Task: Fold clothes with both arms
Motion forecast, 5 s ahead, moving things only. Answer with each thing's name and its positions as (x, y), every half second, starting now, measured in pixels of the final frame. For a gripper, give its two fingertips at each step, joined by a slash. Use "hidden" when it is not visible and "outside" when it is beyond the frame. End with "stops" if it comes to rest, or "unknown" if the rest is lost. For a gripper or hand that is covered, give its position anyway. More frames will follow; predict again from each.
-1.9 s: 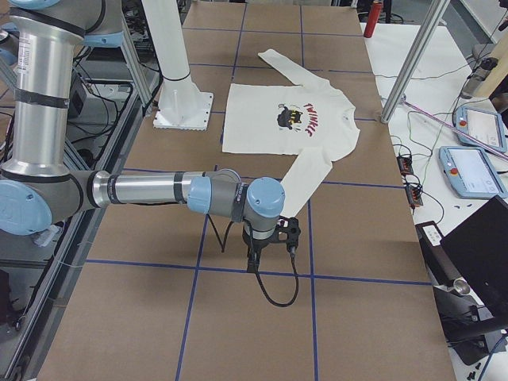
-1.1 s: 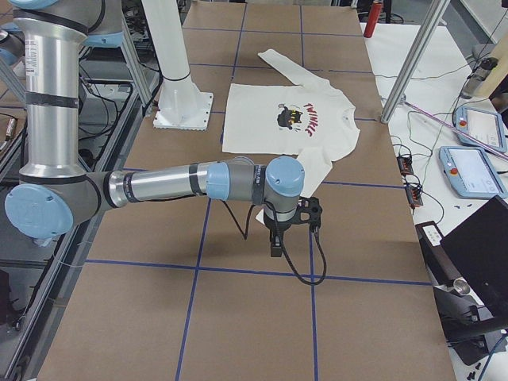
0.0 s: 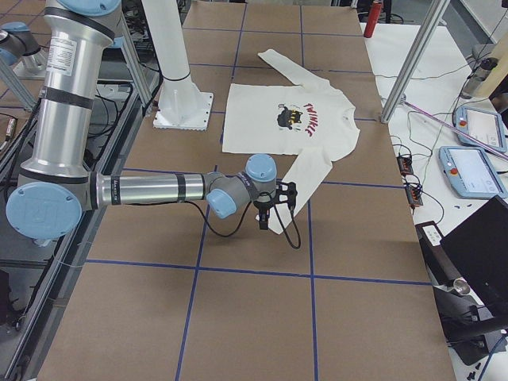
robot's right gripper: (266, 205)/(265, 227) (270, 212)/(269, 234) (268, 213)/(268, 233) (268, 215)/(268, 235) (268, 216)/(268, 235) (269, 220)/(269, 227) (272, 216)/(272, 217) (293, 181)/(293, 181) (323, 116)/(323, 117) (330, 76)/(330, 77) (319, 77)/(319, 78)

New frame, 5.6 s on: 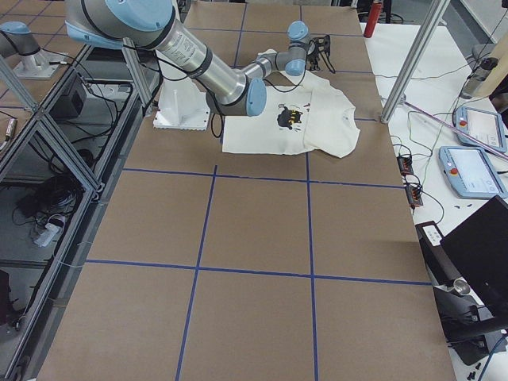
robot's left gripper: outside/(298, 0) outside/(301, 4) (296, 20)/(297, 27) (274, 42)/(279, 48) (267, 45)/(273, 51) (265, 46)/(271, 54) (264, 48)/(270, 55) (264, 50)/(269, 56) (265, 52)/(268, 56) (267, 54)/(267, 54) (270, 53)/(270, 53)
robot's right gripper: (318, 59)/(318, 69) (315, 61)/(315, 77) (313, 82)/(314, 96) (315, 117)/(317, 132) (309, 147)/(313, 164) (307, 152)/(311, 170) (307, 152)/(311, 170) (307, 151)/(311, 169) (307, 150)/(311, 168) (308, 150)/(312, 168) (305, 157)/(308, 175)

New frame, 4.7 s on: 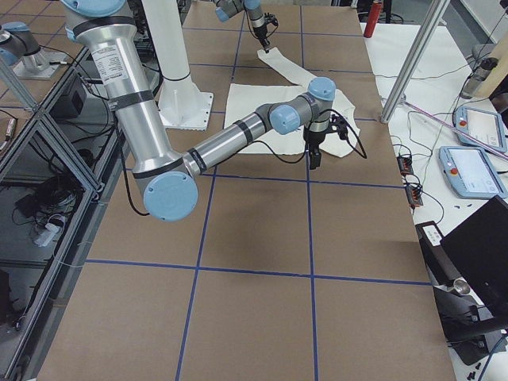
robot's left gripper: (267, 53)/(267, 54) (277, 51)/(277, 52) (304, 41)/(304, 42) (324, 52)/(324, 52) (326, 86)/(327, 87) (317, 109)/(317, 109) (303, 131)/(307, 134) (304, 126)/(312, 131) (315, 112)/(322, 118) (326, 97)/(332, 105) (337, 82)/(342, 92)
robot's right gripper: (308, 151)/(312, 169) (301, 165)/(304, 184) (288, 182)/(288, 202) (285, 186)/(286, 206) (285, 186)/(286, 206) (286, 184)/(287, 204) (287, 182)/(287, 202) (288, 181)/(288, 201) (294, 164)/(292, 183) (294, 151)/(291, 169) (294, 150)/(292, 168)

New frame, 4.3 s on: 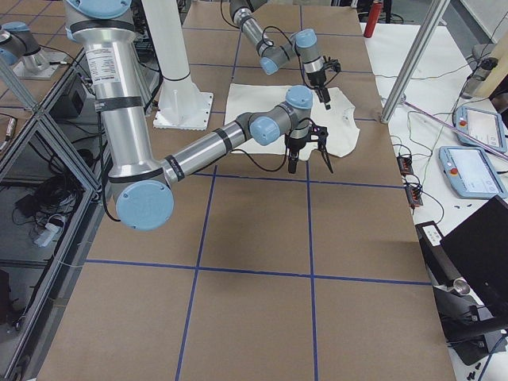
white long-sleeved shirt: (290, 120) (290, 120) (290, 120) (290, 120) (290, 120) (291, 119) (294, 117) (296, 114) stops
robot's left gripper: (322, 103)/(328, 110) (333, 89)/(338, 97) (337, 78)/(342, 89) (333, 81)/(337, 91) (332, 85)/(335, 93) (334, 90)/(334, 91) (336, 88)/(336, 89) (337, 82)/(337, 82) (338, 77)/(339, 81) (333, 66)/(336, 75) (309, 52)/(309, 59)
robot's right gripper: (294, 154)/(292, 172) (294, 150)/(292, 168) (294, 150)/(291, 168) (294, 150)/(291, 168) (294, 150)/(291, 168) (294, 150)/(291, 169) (294, 151)/(291, 169) (295, 149)/(292, 167) (295, 149)/(292, 167) (292, 145)/(289, 163) (271, 131)/(268, 146)

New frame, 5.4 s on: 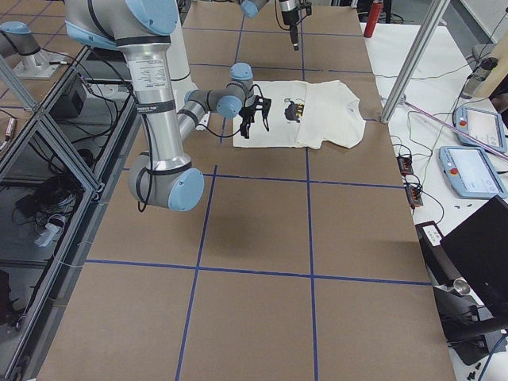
robot's left gripper: (297, 44)/(297, 51) (294, 45)/(294, 52) (292, 47)/(292, 54) (292, 48)/(292, 55) (292, 47)/(292, 54) (284, 54)/(285, 61) (258, 69)/(260, 77) (248, 73)/(250, 81) (241, 77)/(242, 85) stops
robot's right gripper: (253, 124)/(248, 138) (241, 129)/(235, 143) (239, 135)/(234, 149) (238, 139)/(233, 150) (236, 145)/(235, 146) (236, 139)/(236, 140) (238, 128)/(237, 129) (241, 125)/(241, 126) stops

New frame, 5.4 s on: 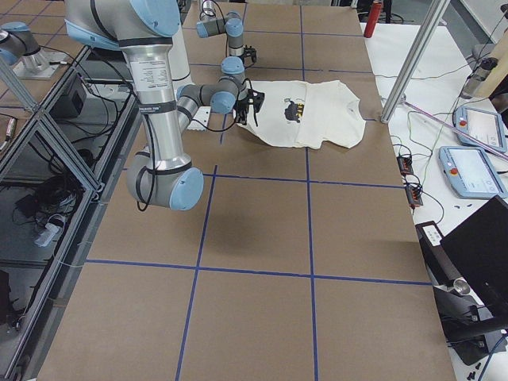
white long-sleeved shirt: (300, 113) (300, 112) (300, 112) (299, 111) (286, 113) (271, 114) (262, 115) (270, 116) (274, 116) stops
robot's left gripper: (239, 80)/(239, 87) (239, 81)/(240, 86) (239, 83)/(239, 84) (237, 77)/(238, 78) (224, 66)/(224, 67) (204, 53)/(204, 53) (218, 49)/(218, 50) (249, 57)/(249, 57) (274, 67)/(274, 67) (289, 73)/(290, 73) (292, 77)/(292, 77)
robot's right gripper: (245, 124)/(245, 125) (245, 124)/(245, 124) (246, 124)/(246, 125) (242, 124)/(242, 124) (218, 117)/(217, 117) (195, 106)/(195, 106) (225, 107)/(224, 108) (264, 115)/(264, 115) (282, 120)/(282, 120) (292, 126)/(292, 127) (298, 133)/(298, 134)

